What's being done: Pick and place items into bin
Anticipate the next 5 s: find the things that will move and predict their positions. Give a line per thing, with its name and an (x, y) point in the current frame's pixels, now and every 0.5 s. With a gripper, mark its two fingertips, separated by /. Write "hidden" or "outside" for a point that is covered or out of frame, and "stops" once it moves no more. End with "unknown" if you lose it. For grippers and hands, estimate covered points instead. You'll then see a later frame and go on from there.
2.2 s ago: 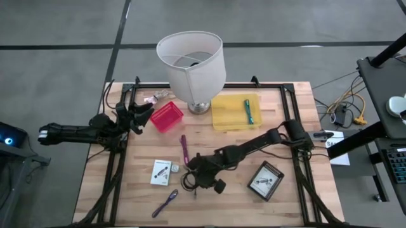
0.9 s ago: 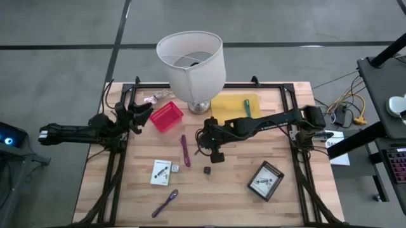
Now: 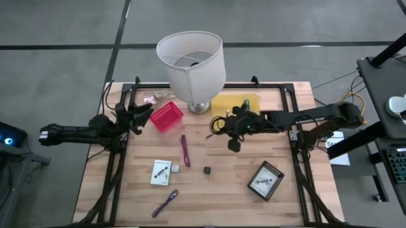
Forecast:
coiled black cable: (220, 125) (231, 120) (234, 108) stops
left gripper: (153, 109)/(151, 104) (152, 109)/(150, 103) (152, 109)/(150, 103) (151, 109)/(149, 103) (151, 109)/(149, 103) (151, 109)/(149, 103) (151, 109)/(149, 103) (151, 109)/(150, 103) (152, 109)/(150, 103) (152, 112)/(151, 106) (155, 118)/(156, 112)
right gripper: (221, 130)/(221, 127) (231, 124)/(230, 121) (235, 111)/(233, 108) (237, 110)/(236, 107) (239, 110)/(237, 106) (238, 113)/(236, 106) (231, 118)/(231, 111) (224, 124)/(226, 117) (218, 132)/(222, 125) (218, 148)/(220, 139) (219, 147)/(221, 138)

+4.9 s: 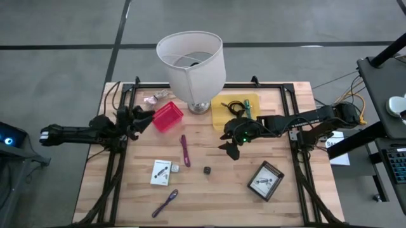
magenta plastic knife: (185, 151) (185, 151) (185, 151) (185, 151) (185, 151) (185, 151) (184, 151) (184, 152) (186, 149) (191, 141) (195, 137)
left gripper: (154, 117)/(155, 111) (160, 122)/(161, 116) (174, 128)/(175, 124) (187, 137)/(189, 135) (182, 141)/(187, 138) (181, 146)/(188, 144) (181, 147)/(187, 145) (182, 148)/(186, 147) (185, 146)/(188, 145) (192, 140)/(194, 138) (196, 137)/(198, 135)
right gripper: (218, 147)/(219, 138) (225, 148)/(227, 139) (241, 149)/(242, 141) (253, 149)/(253, 141) (252, 149)/(252, 141) (250, 149)/(250, 141) (249, 148)/(249, 139) (248, 146)/(248, 138) (245, 143)/(245, 135) (236, 138)/(237, 132) (225, 135)/(227, 129)

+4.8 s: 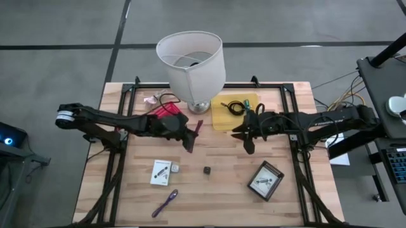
magenta plastic knife: (195, 136) (196, 137) (198, 138) (198, 138) (199, 138) (203, 136) (211, 130) (230, 115) (238, 115) (234, 117) (229, 119)
right gripper: (231, 136)/(232, 130) (217, 135)/(218, 127) (204, 134)/(205, 125) (201, 133)/(201, 125) (200, 133)/(201, 125) (203, 132)/(204, 127) (210, 128)/(211, 126) (228, 114)/(230, 112) (238, 115)/(239, 113) (235, 118)/(236, 115) (233, 121)/(232, 117)

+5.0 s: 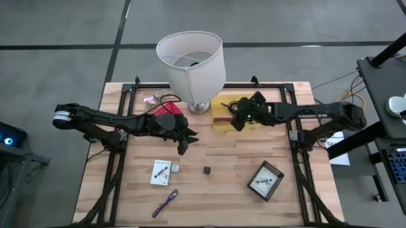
purple spoon: (165, 203) (165, 203) (165, 203) (165, 203) (165, 203) (165, 203) (165, 203) (165, 203) (165, 203) (167, 206) (174, 208)
left gripper: (199, 140)/(198, 134) (199, 140)/(197, 134) (198, 147)/(196, 142) (194, 163)/(193, 158) (183, 186)/(185, 181) (170, 203)/(175, 199) (162, 205)/(168, 201) (160, 205)/(167, 201) (163, 205)/(166, 202) (165, 207)/(168, 205) (172, 210)/(175, 207)
right gripper: (233, 121)/(232, 117) (232, 121)/(233, 115) (233, 125)/(234, 118) (234, 129)/(235, 123) (234, 129)/(235, 124) stops

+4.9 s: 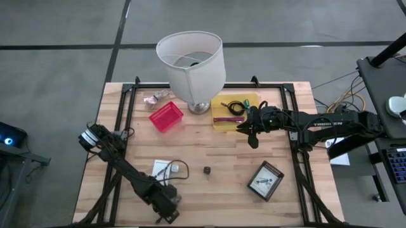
purple spoon: (169, 209) (193, 204) (208, 188) (217, 163) (223, 143) (226, 136) stops
left gripper: (167, 210)/(170, 208) (191, 208)/(193, 205) (206, 192)/(208, 190) (215, 169)/(216, 167) (222, 149)/(223, 147) (226, 141)/(226, 138) (227, 139)/(227, 137) stops
right gripper: (236, 130)/(237, 127) (236, 131)/(236, 128) (235, 134)/(235, 129) (235, 137)/(234, 130) (235, 139)/(232, 131) (233, 133)/(231, 124) (229, 131)/(228, 122) (226, 131)/(226, 123) (224, 132)/(224, 125) stops

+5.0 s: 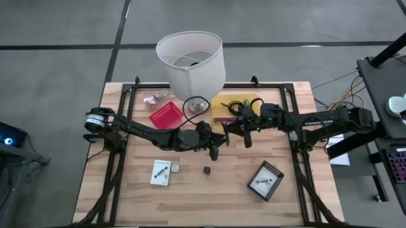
purple spoon: (226, 134) (232, 120) (234, 111) (234, 105) (227, 105) (222, 104) stops
left gripper: (227, 141)/(226, 134) (225, 145)/(223, 139) (209, 139)/(206, 133) (194, 135)/(192, 129) (185, 135)/(183, 129) (180, 135)/(177, 130) stops
right gripper: (225, 129)/(225, 127) (229, 118)/(229, 115) (233, 109)/(232, 107) (233, 105)/(232, 102) (229, 107)/(229, 103) (227, 108)/(227, 102) (225, 107)/(225, 101) (223, 107)/(222, 101) stops

